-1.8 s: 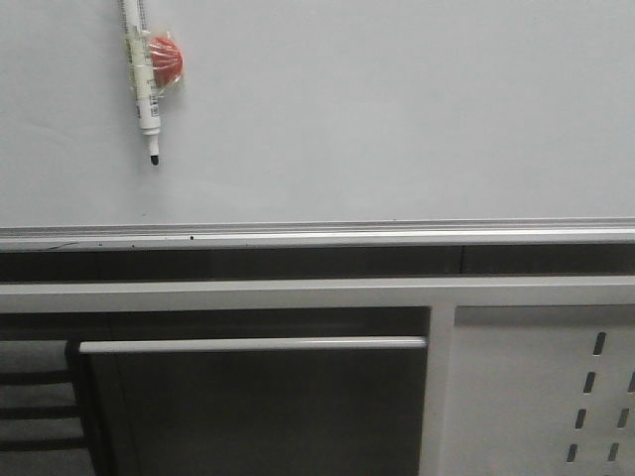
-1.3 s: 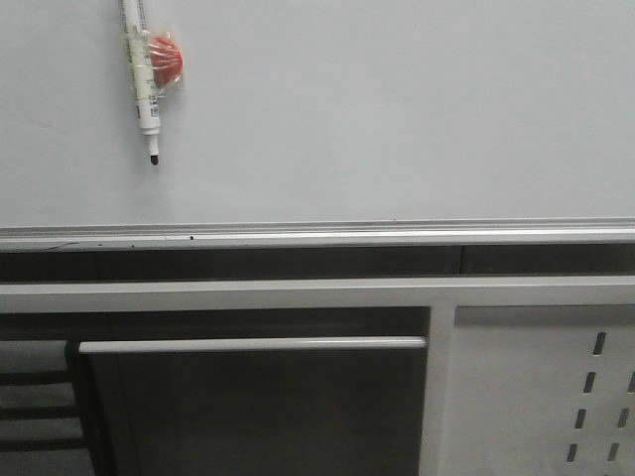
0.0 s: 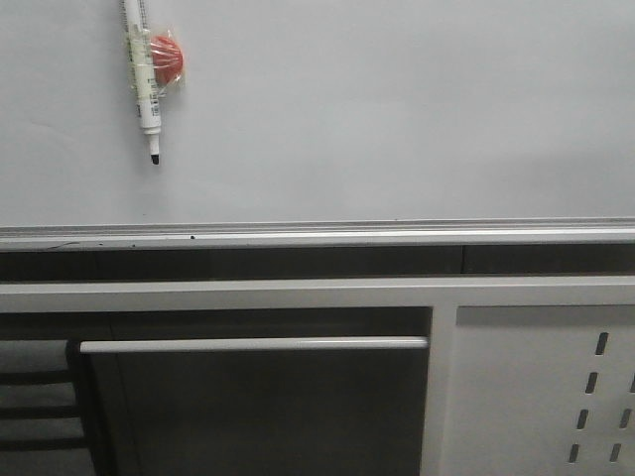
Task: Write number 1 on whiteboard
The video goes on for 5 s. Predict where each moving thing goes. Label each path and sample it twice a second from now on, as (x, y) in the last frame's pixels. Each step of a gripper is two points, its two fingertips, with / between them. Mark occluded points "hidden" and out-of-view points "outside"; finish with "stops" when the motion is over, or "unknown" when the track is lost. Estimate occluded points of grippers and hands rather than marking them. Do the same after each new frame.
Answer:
white marker with red magnet: (147, 67) (147, 67) (148, 67) (193, 84) (267, 112) (341, 140) (389, 145) (382, 144) (359, 105) (346, 14) (327, 6)
robot's left gripper: outside (28, 51)/(75, 29) (118, 72)/(169, 63) (149, 65)/(162, 63) (218, 104)/(226, 106) (327, 206)/(333, 216) (374, 191)/(382, 199) (375, 186)/(383, 194) (241, 42)/(275, 35) outside outside

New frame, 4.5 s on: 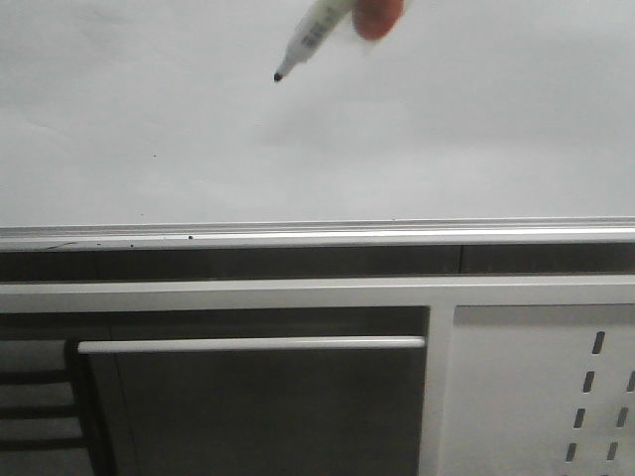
white marker with red magnet: (346, 14) (327, 6) (342, 37) (352, 121) (335, 89) (317, 58) (312, 60) (287, 51) (133, 43) (38, 32) (58, 25)
robot's left gripper: outside outside outside outside outside (254, 84)/(280, 96) (285, 85)/(309, 93) (304, 82)/(311, 85) (94, 16)/(106, 15) (32, 20)/(45, 21) outside

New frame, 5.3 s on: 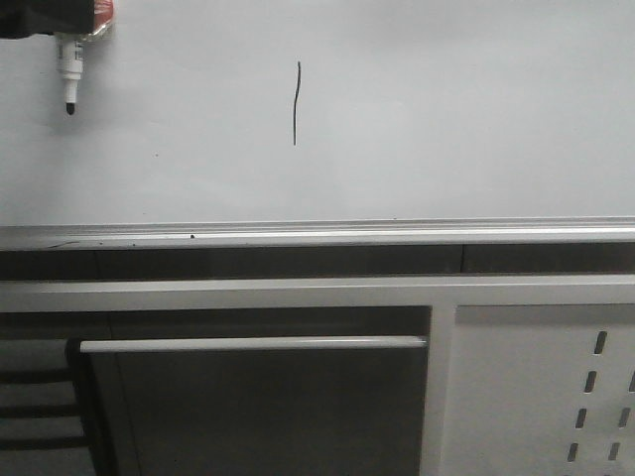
white marker with red magnet: (77, 23) (85, 34) (90, 43) (90, 43) (90, 43) (89, 43) stops
robot's left gripper: (78, 4)/(92, 4) (87, 21)/(100, 22) (87, 22)/(100, 22) (84, 21)/(101, 22) (83, 21)/(100, 22) (60, 18)/(110, 20) (60, 24)/(117, 25) outside outside outside outside

